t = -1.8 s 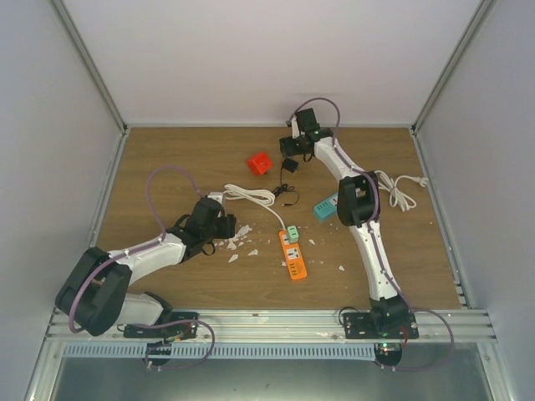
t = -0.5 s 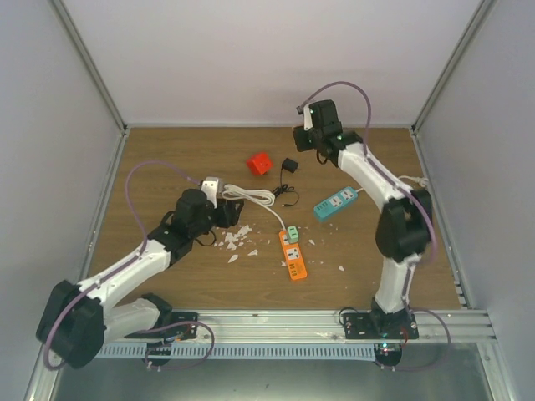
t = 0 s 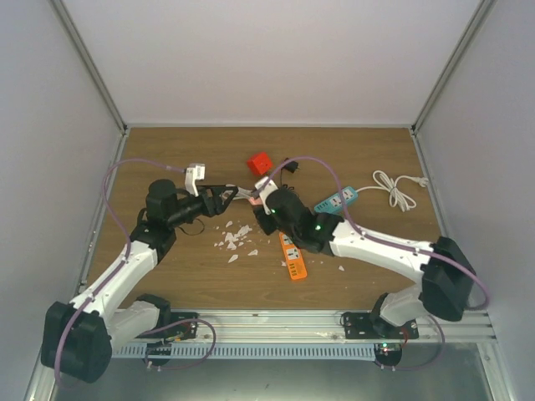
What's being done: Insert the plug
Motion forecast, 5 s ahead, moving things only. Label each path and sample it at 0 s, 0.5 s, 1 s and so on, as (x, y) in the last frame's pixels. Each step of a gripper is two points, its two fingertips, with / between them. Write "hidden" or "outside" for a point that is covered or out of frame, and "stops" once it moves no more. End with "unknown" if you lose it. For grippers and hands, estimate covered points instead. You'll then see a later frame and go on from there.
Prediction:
pink plug adapter: (256, 199) (264, 200) (260, 205) (256, 209) (253, 209) (254, 226) (268, 251) (270, 258) (270, 258) (274, 248) (275, 241)
robot's left gripper: (225, 187)/(237, 189) (241, 209)/(249, 213) (250, 208)/(257, 213) (255, 203)/(258, 205) (251, 202)/(255, 207) (255, 219)/(257, 227) (270, 243)/(270, 252) (276, 254)/(275, 263) (273, 251)/(272, 267) (259, 222)/(264, 260) (274, 229)/(274, 256)
robot's right gripper: (254, 206)/(266, 197) (261, 207)/(274, 198) (257, 211)/(268, 201) (252, 217)/(263, 206) (235, 210)/(260, 181) (261, 257)/(274, 222) (269, 272)/(279, 246) (273, 271)/(277, 257) (273, 271)/(276, 261) (277, 259)/(280, 250) (278, 249)/(281, 240)

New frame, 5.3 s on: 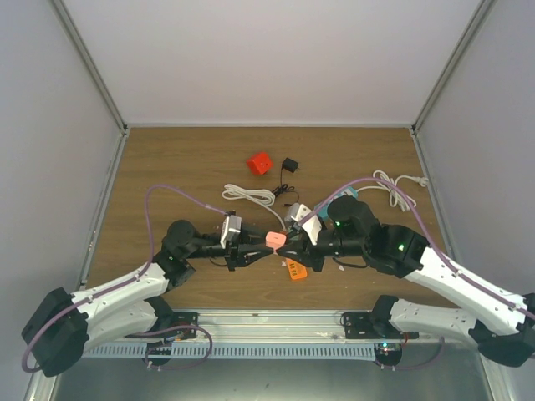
pink plug adapter: (275, 241) (279, 244) (273, 251) (275, 256) (273, 258) (287, 240) hidden hidden hidden hidden hidden
robot's left gripper: (273, 239)/(272, 251) (274, 242)/(274, 249) (267, 249)/(268, 257) (270, 252)/(270, 260) (271, 249)/(271, 264) (234, 197)/(252, 217) (209, 190)/(231, 202) stops
robot's right gripper: (278, 250)/(281, 242) (276, 252)/(282, 238) (276, 258)/(279, 247) (277, 261)/(280, 250) (277, 261)/(279, 253) (288, 244)/(294, 238) (298, 252)/(305, 249) (297, 248)/(304, 246) (298, 241)/(306, 239) (298, 240)/(306, 239) (294, 241)/(301, 241)

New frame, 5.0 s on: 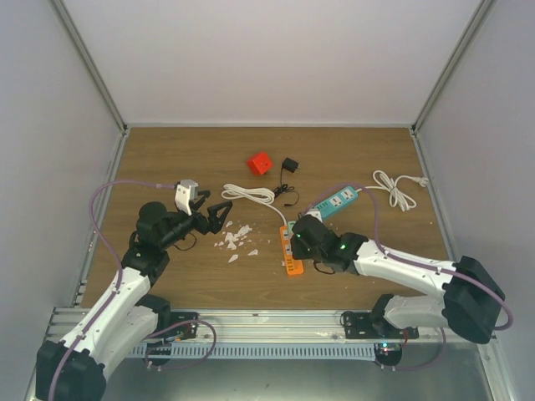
light green plug adapter: (293, 229) (294, 229) (294, 230) (294, 230) (294, 229) (292, 227) (290, 227) (289, 228) (288, 228) (288, 228) (283, 224)
robot's right gripper: (293, 242)/(301, 241) (299, 245)/(307, 245) (303, 246)/(312, 246) (300, 245)/(308, 245) (299, 246)/(307, 245) (295, 244)/(303, 243) (293, 243)/(301, 241) (290, 249)/(314, 241) (284, 235)/(302, 228) (285, 231)/(292, 228) (281, 228)/(288, 226)

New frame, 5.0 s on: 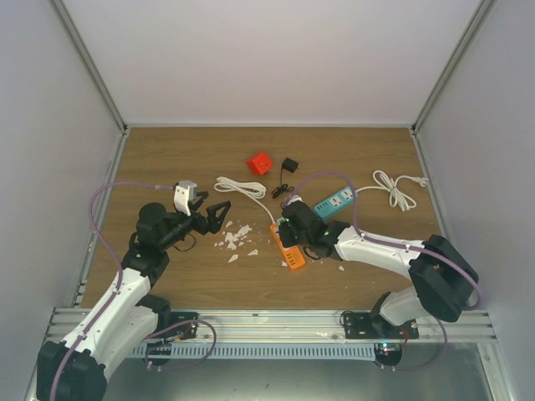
pink plug adapter: (287, 244) hidden hidden hidden hidden hidden hidden (179, 211) stops
orange power strip: (288, 246) (287, 245) (287, 245) (287, 245) (251, 238) (201, 220) (184, 216) (181, 218) stops
light green plug adapter: (283, 224) (283, 223) (283, 223) (283, 223) hidden hidden (177, 194) (176, 197) hidden hidden (176, 198)
robot's left gripper: (206, 193)/(229, 203) (207, 193)/(229, 203) (207, 194)/(230, 203) (206, 196)/(229, 203) (195, 178)/(219, 177) (167, 153)/(196, 148) (155, 161)/(186, 153) (155, 162)/(186, 153) (157, 169)/(187, 160) (186, 194)/(215, 189) (197, 225)/(226, 221)
robot's right gripper: (281, 228)/(288, 226) (275, 237)/(301, 228) (277, 246)/(302, 237) (282, 251)/(295, 245) (249, 246)/(262, 238) (193, 225)/(206, 219) (178, 222)/(192, 216) (206, 245)/(232, 230) (327, 201)/(359, 208) (331, 200)/(359, 207) (322, 199)/(349, 209)

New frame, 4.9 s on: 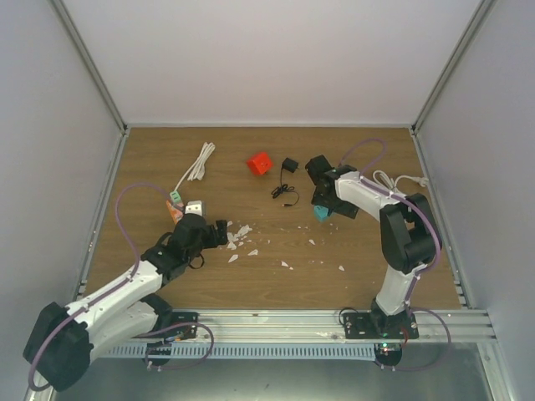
teal power strip: (335, 202) (335, 202) (340, 208) (317, 205) (287, 198) (272, 170) (230, 150) (225, 174) (235, 211) (240, 231) (240, 231)
black power adapter: (290, 165) (290, 165) (290, 165) (289, 165) (288, 166) hidden hidden hidden hidden (277, 171) (277, 171)
robot's left gripper: (197, 225)/(226, 222) (207, 225)/(236, 221) (195, 225)/(222, 218) (185, 230)/(211, 218) (185, 208)/(211, 196) (163, 189)/(192, 177) (154, 195)/(183, 182) stops
robot's right gripper: (325, 201)/(353, 211) (317, 202)/(342, 212) (328, 212)/(339, 217) (320, 204)/(334, 208) (285, 214)/(301, 212) (272, 191)/(290, 187) (221, 171)/(237, 164) (219, 163)/(233, 156) (234, 215)/(247, 209) (241, 245)/(254, 238) (236, 197)/(265, 184)

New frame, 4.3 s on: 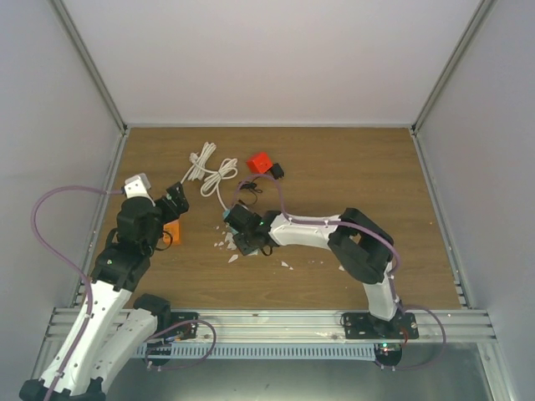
red cube socket: (259, 163) (259, 163) (259, 163) (259, 163) (257, 162) (248, 162) (233, 174) (236, 198) (242, 207) (246, 210) (248, 212)
robot's left gripper: (150, 197)/(180, 183) (152, 197)/(182, 184) (154, 196)/(185, 185) (163, 195)/(193, 186) (167, 194)/(197, 186) (169, 194)/(199, 186) (193, 191)/(218, 195) (215, 198)/(230, 218) (227, 204)/(234, 221) (231, 209)/(232, 211) (233, 202)/(243, 230)
robot's right gripper: (241, 244)/(253, 237) (233, 232)/(259, 216) (245, 159)/(272, 149) (244, 165)/(267, 153) (252, 172)/(272, 161) (250, 166)/(261, 158) (237, 183)/(241, 168) (243, 208)/(239, 193) (249, 217)/(241, 202) (255, 216)/(245, 201) (259, 221)/(246, 207)

